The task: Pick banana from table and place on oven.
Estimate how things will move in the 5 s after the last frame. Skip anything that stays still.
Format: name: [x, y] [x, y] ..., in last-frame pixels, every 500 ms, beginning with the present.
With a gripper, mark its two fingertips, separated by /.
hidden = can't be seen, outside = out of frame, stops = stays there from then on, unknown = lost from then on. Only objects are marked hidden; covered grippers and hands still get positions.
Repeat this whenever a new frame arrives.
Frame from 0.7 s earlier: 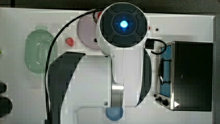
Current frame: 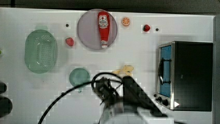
peeled yellow toy banana: [124, 71] hidden hidden [124, 71] hidden hidden hidden [138, 54] [167, 55] [187, 67] [194, 70]
robot gripper: [111, 92]/[120, 96] [119, 74]/[123, 84] [125, 61]/[125, 74] [125, 63]/[125, 75] [125, 65]/[125, 74] [127, 63]/[127, 71] [129, 62]/[129, 68] [142, 53]/[142, 59] [172, 52]/[173, 60] [190, 64]/[192, 70] [196, 68]/[198, 74]

